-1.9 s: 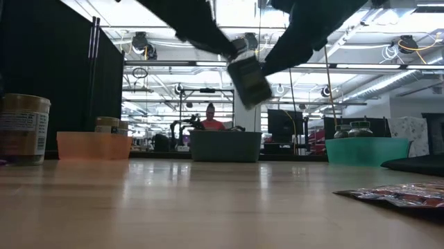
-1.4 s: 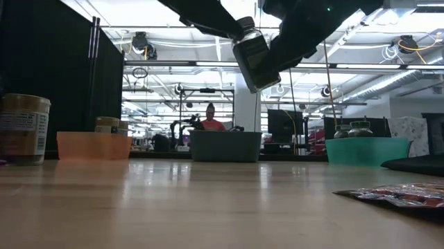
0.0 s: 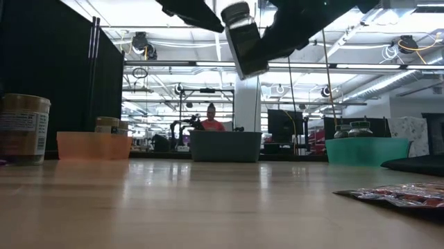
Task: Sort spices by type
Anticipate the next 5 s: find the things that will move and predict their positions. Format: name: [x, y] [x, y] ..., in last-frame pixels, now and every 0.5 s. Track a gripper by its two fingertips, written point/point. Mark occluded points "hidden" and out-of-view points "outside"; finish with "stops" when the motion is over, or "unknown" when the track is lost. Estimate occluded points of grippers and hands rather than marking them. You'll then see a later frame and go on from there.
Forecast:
glass spice jar with dark contents: [245, 41] [253, 32] [261, 23] [266, 19] [266, 21] [257, 35] [247, 48] [237, 60] [236, 61] [237, 60] [262, 72]
robot's left gripper: [223, 30]/[218, 25] [214, 50]/[206, 39] [241, 15]/outside [259, 22]/[265, 2] [264, 24]/[269, 11] [257, 35]/[262, 27] [233, 68]/[238, 66] [235, 64]/[240, 62] [239, 55]/[244, 53] [239, 56]/[243, 54] [236, 58]/[244, 54]
robot's right gripper: [248, 58]/[245, 61] [252, 43]/[250, 47] [259, 28]/[257, 36] [259, 29]/[258, 37] [259, 34]/[257, 41] [264, 43]/[263, 54] [276, 43]/[277, 53] [253, 29]/[254, 37] [245, 45]/[245, 51] [246, 44]/[246, 48] [257, 56]/[258, 60]

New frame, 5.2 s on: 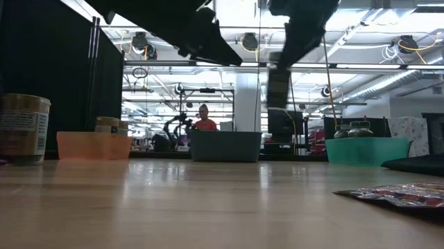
glass spice jar with dark contents: [278, 81] [334, 82] [370, 101] [375, 110] [370, 111] [367, 115] [370, 124] [373, 131] [375, 133] [375, 135] [375, 140]
robot's left gripper: [230, 62]/[240, 61] [215, 39]/[227, 40] [208, 47]/[217, 49] stops
robot's right gripper: [279, 68]/[281, 70] [329, 72]/[338, 72] [370, 94]/[383, 91] [369, 97]/[381, 94] [364, 97]/[376, 94] [358, 101]/[371, 98] [364, 117]/[377, 113] [362, 118]/[375, 115] [368, 120]/[381, 121] stops

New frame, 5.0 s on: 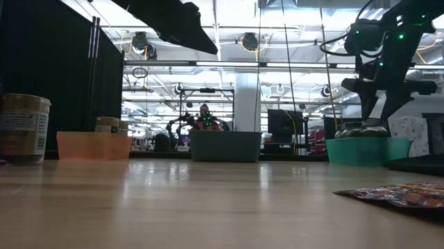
robot's right gripper: [365, 120]/[381, 120] [353, 103]/[362, 104] [342, 123]/[342, 123] [349, 125]/[350, 125] [349, 120]/[349, 120] [399, 105]/[399, 105] [397, 120]/[397, 120] [391, 122]/[391, 122] [404, 118]/[404, 118] [381, 120]/[381, 120] [370, 117]/[370, 117]

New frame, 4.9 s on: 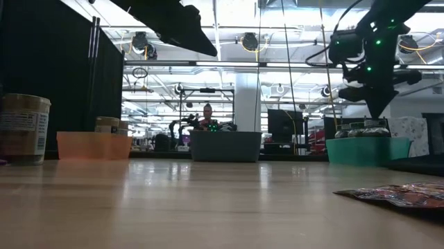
robot's left gripper: [206, 50]/[216, 53] [206, 50]/[216, 53] [206, 50]/[216, 53] [206, 50]/[216, 53] [207, 49]/[216, 51] [211, 23]/[211, 9] outside outside outside [52, 58]/[59, 51] [47, 65]/[55, 62]
robot's right gripper: [376, 117]/[376, 117] [365, 117]/[365, 117] [362, 118]/[362, 118] [358, 117]/[358, 117] [320, 79]/[320, 79] [307, 45]/[307, 45] [314, 31]/[314, 31] [315, 50]/[315, 50] [327, 88]/[327, 88] [307, 100]/[307, 100] [274, 86]/[274, 86]

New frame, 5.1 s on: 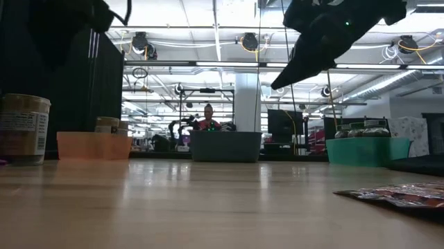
robot's left gripper: [50, 68]/[57, 66] [19, 87]/[18, 85] [27, 87]/[29, 83] [37, 89]/[38, 83] [37, 89]/[37, 81] [23, 87]/[28, 84] [28, 88]/[34, 86] [30, 88]/[37, 87] [27, 100]/[36, 101] [28, 100]/[39, 102] [25, 104]/[36, 108]

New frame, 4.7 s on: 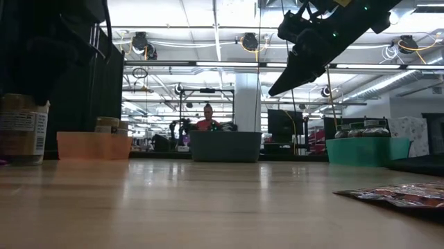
tan-lidded spice container with white label: [23, 129] [23, 129] [25, 129] [31, 129] [37, 129] [77, 95] [94, 82] [102, 88] [100, 97] stops
robot's left gripper: [28, 101]/[40, 103] [25, 105]/[36, 110] [23, 107]/[34, 115] [44, 115]/[57, 116] [37, 119]/[44, 121] [75, 92]/[82, 88] [101, 68]/[113, 70] [92, 79]/[106, 84] [95, 92]/[107, 100] [97, 88]/[109, 93] [96, 87]/[110, 94]

